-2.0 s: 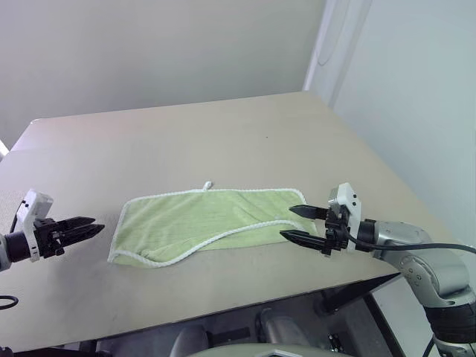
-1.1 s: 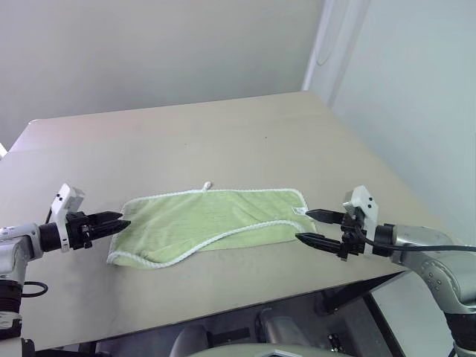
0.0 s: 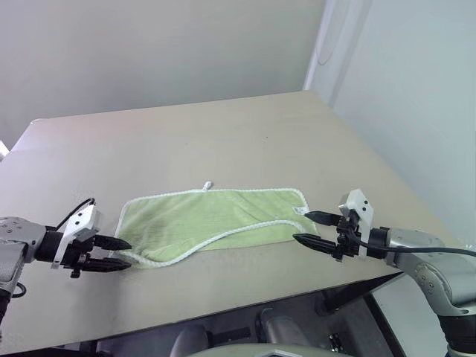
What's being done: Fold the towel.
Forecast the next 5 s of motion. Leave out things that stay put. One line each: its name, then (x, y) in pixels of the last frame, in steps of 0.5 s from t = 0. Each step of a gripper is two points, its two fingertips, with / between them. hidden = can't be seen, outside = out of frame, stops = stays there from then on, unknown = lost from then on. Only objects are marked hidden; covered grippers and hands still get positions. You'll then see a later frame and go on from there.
light green towel: (210, 223) (210, 223) (211, 223) (211, 222) (212, 222) (212, 217) (216, 193) (221, 156) (215, 174) (213, 218) (214, 222)
left gripper: (132, 265)/(132, 247) (137, 263)/(137, 252) (140, 259)/(137, 255) (143, 253)/(140, 248) (144, 249)/(141, 245) (142, 227)/(139, 223) (139, 173)/(136, 170) (132, 129)/(129, 126) (123, 167)/(120, 165) (115, 225)/(111, 222) (125, 214)/(121, 211)
right gripper: (292, 236)/(303, 215) (292, 236)/(304, 215) (296, 240)/(309, 219) (298, 239)/(313, 217) (299, 242)/(315, 220) (305, 220)/(315, 210) (313, 176)/(318, 173) (316, 141)/(320, 138) (311, 181)/(315, 177) (312, 237)/(317, 232) (307, 226)/(312, 222)

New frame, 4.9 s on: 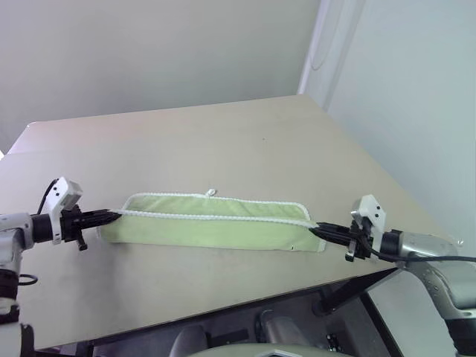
light green towel: (213, 222) (217, 219) (216, 218) (216, 219) (213, 219) (204, 220) (202, 220) (206, 220) (240, 220) (258, 221) (239, 223)
left gripper: (122, 215)/(118, 212) (135, 208)/(132, 205) (144, 200)/(129, 189) (152, 188)/(137, 175) (176, 219)/(169, 198) (186, 230)/(181, 207) (187, 231)/(182, 208) (191, 226)/(185, 204) (191, 221)/(184, 200) stops
right gripper: (308, 229)/(312, 225) (304, 211)/(308, 208) (295, 212)/(310, 201) (310, 204)/(320, 202) (307, 228)/(315, 238) (297, 227)/(306, 240) (286, 211)/(300, 234) (284, 215)/(292, 224) (318, 207)/(324, 213) (323, 202)/(328, 206) (269, 227)/(275, 226)

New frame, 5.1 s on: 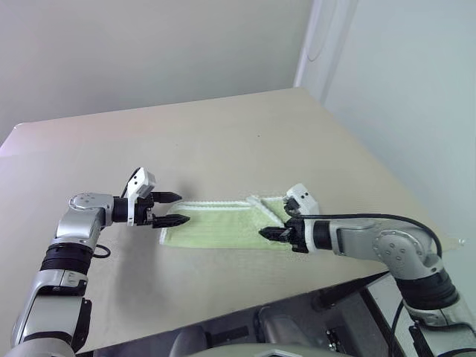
light green towel: (235, 224) (233, 224) (231, 224) (234, 222) (235, 223) (237, 224) (236, 225) (209, 222) (223, 220) (235, 222) (245, 224)
left gripper: (190, 219)/(183, 198) (190, 220)/(182, 200) (185, 217)/(176, 200) (174, 225)/(167, 220) (179, 216)/(173, 215) (189, 219)/(183, 219) (191, 227)/(186, 226) (159, 219)/(154, 216) (193, 205)/(189, 203) (225, 215)/(221, 213) (254, 223)/(250, 221)
right gripper: (259, 232)/(264, 230) (232, 228)/(250, 213) (242, 228)/(261, 207) (242, 215)/(261, 196) (243, 205)/(264, 188) (246, 202)/(267, 187) (248, 205)/(270, 190) (260, 224)/(277, 202) (259, 226)/(277, 206) (266, 229)/(286, 212) (271, 231)/(294, 216)

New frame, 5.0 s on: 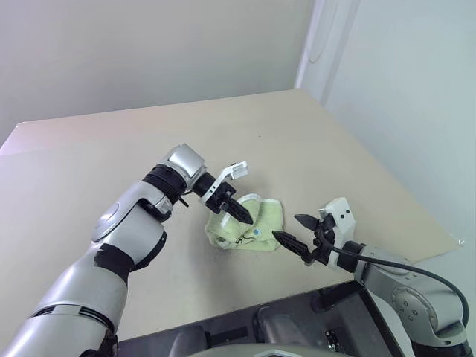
light green towel: (245, 224) (249, 223) (253, 222) (252, 222) (252, 220) (255, 219) (251, 222) (252, 227) (248, 223) (239, 199) (244, 198)
left gripper: (254, 223)/(250, 221) (265, 219)/(261, 217) (274, 216)/(270, 214) (283, 210)/(277, 206) (249, 194)/(241, 176) (245, 205)/(237, 180) (231, 234)/(229, 204) (234, 265)/(231, 227) (227, 243)/(221, 212) (201, 182)/(197, 158) (225, 174)/(214, 153)
right gripper: (271, 231)/(294, 216) (274, 232)/(296, 216) (276, 232)/(298, 216) (275, 233)/(298, 216) (274, 198)/(296, 182) (244, 208)/(264, 192) (242, 224)/(262, 207) (244, 230)/(263, 211) (240, 222)/(260, 205) (239, 220)/(259, 202) (241, 216)/(260, 198)

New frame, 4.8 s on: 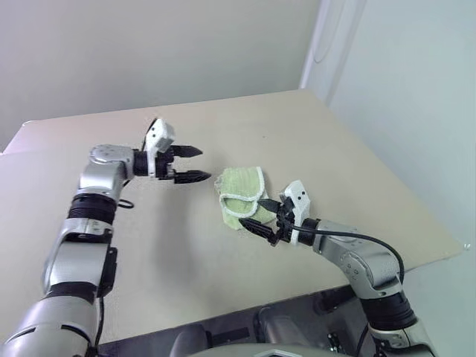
light green towel: (243, 198) (246, 199) (244, 201) (245, 201) (239, 200) (240, 200) (240, 200) (240, 197) (239, 190) (313, 136) (329, 150)
left gripper: (212, 175)/(203, 152) (244, 174)/(231, 153) (252, 203)/(243, 178) (256, 202)/(245, 178) (213, 182)/(206, 160) (184, 217)/(177, 196) (186, 217)/(177, 195) (187, 215)/(178, 193) (188, 212)/(178, 192) (193, 208)/(182, 188) (196, 207)/(184, 187)
right gripper: (238, 219)/(257, 201) (245, 212)/(263, 193) (253, 207)/(274, 191) (258, 205)/(279, 190) (238, 195)/(259, 173) (211, 214)/(229, 190) (213, 222)/(228, 200) (219, 214)/(229, 200) (229, 195)/(235, 190) (307, 130)/(312, 127) (319, 149)/(325, 145)

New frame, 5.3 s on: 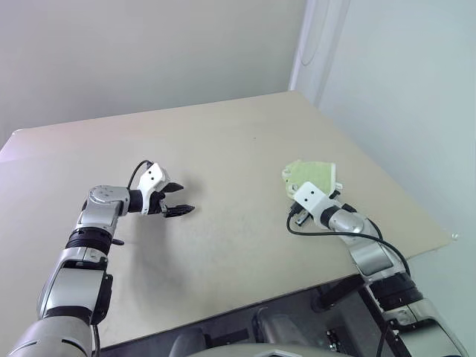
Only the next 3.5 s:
right gripper: (299, 194)/(304, 190) (286, 206)/(305, 187) (289, 175)/(313, 164) (294, 170)/(318, 161) (292, 178)/(315, 168) (291, 188)/(312, 176) (289, 218)/(304, 196) (294, 226)/(304, 201)

